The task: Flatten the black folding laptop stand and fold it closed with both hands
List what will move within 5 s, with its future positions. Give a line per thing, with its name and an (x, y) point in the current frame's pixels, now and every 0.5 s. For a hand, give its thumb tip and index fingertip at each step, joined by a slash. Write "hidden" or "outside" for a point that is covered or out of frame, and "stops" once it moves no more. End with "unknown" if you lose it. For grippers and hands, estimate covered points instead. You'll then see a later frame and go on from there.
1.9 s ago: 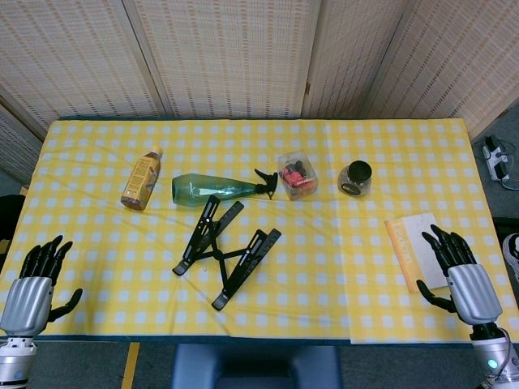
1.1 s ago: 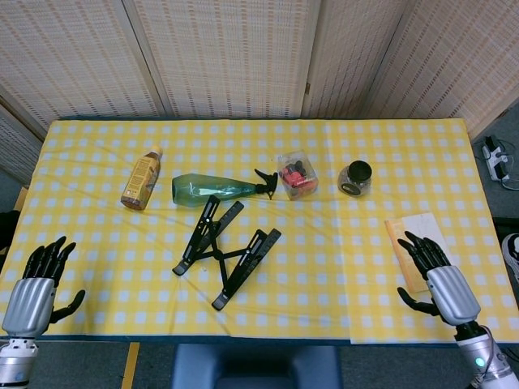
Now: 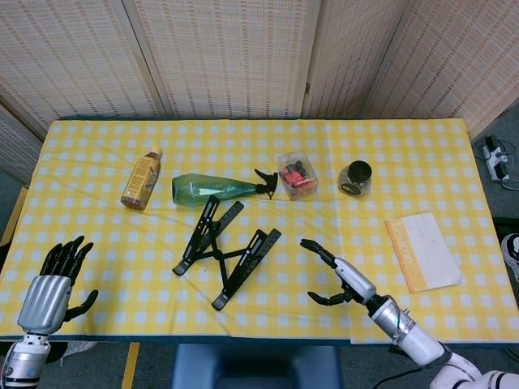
black folding laptop stand: (226, 251) (226, 251) (226, 251) (224, 254) (222, 258) stops
left robot hand: (96, 291)/(92, 243) (98, 287)/(95, 239) (112, 284)/(110, 236) (142, 281)/(143, 230) (168, 278)/(173, 227) (176, 277)/(181, 227) (180, 278)/(187, 232) (184, 273)/(192, 236) (182, 271)/(190, 240) (180, 267)/(187, 240) (181, 267)/(187, 240)
right robot hand: (308, 293)/(301, 244) (286, 281)/(278, 234) (259, 279)/(250, 232) (243, 295)/(227, 245) (232, 319)/(211, 267) (227, 328)/(206, 277) (226, 332)/(206, 282) (229, 333)/(209, 282) (231, 333)/(210, 283) stops

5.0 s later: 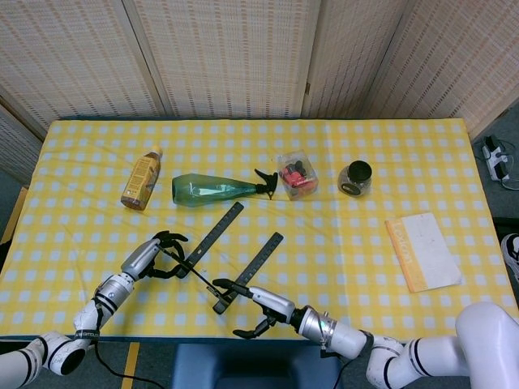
black folding laptop stand: (222, 262) (225, 263) (225, 263) (225, 264) (225, 264) (225, 264) (227, 263) (231, 259) (231, 259) (231, 259) (238, 265)
left robot hand: (181, 267)/(187, 240) (183, 271)/(191, 246) (183, 272)/(191, 246) (183, 272)/(190, 246) (178, 271)/(185, 241) (169, 269)/(172, 226) (164, 266)/(167, 224) (166, 261)/(170, 219) (181, 256)/(196, 215) (191, 250)/(212, 211) (201, 259)/(224, 220)
right robot hand: (234, 331)/(213, 281) (237, 329)/(217, 279) (236, 324)/(219, 279) (233, 320)/(218, 281) (230, 320)/(217, 279) (223, 311)/(215, 260) (235, 288)/(234, 232) (279, 265)/(287, 214) (295, 279)/(290, 226) (289, 292)/(276, 248) (289, 292)/(276, 249)

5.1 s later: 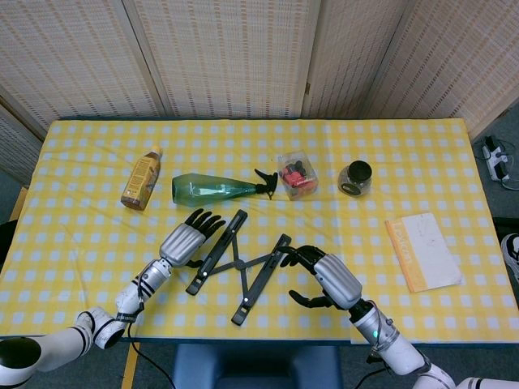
black folding laptop stand: (239, 266) (255, 275) (255, 275) (255, 275) (256, 275) (256, 276) (254, 278) (251, 280) stops
left robot hand: (203, 262)/(225, 222) (223, 280)/(251, 241) (219, 259)/(247, 223) (226, 259)/(255, 223) (227, 260)/(255, 223) (228, 263)/(255, 224) (230, 266)/(257, 228) (232, 270)/(258, 230) (220, 265)/(243, 222) (210, 261)/(229, 217) (206, 261)/(224, 216)
right robot hand: (289, 292)/(277, 249) (293, 293)/(279, 251) (297, 295)/(287, 275) (291, 291)/(281, 277) (288, 292)/(276, 280) (282, 294)/(271, 281) (273, 295)/(262, 282) (263, 295)/(252, 283) (252, 295)/(236, 283) (245, 294)/(226, 282) (242, 296)/(225, 281)

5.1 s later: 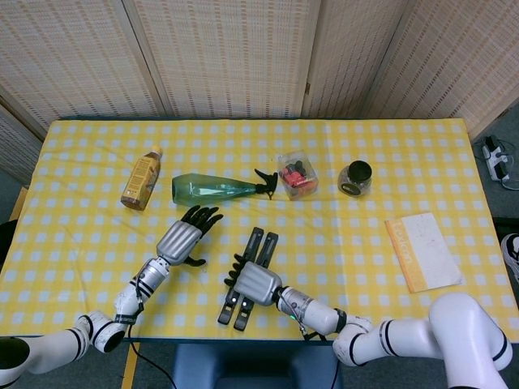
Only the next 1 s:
left robot hand: (205, 261)/(223, 216) (204, 259)/(221, 213) (186, 254)/(195, 204)
right robot hand: (242, 297)/(225, 281) (244, 297)/(229, 282) (268, 267)/(247, 250)

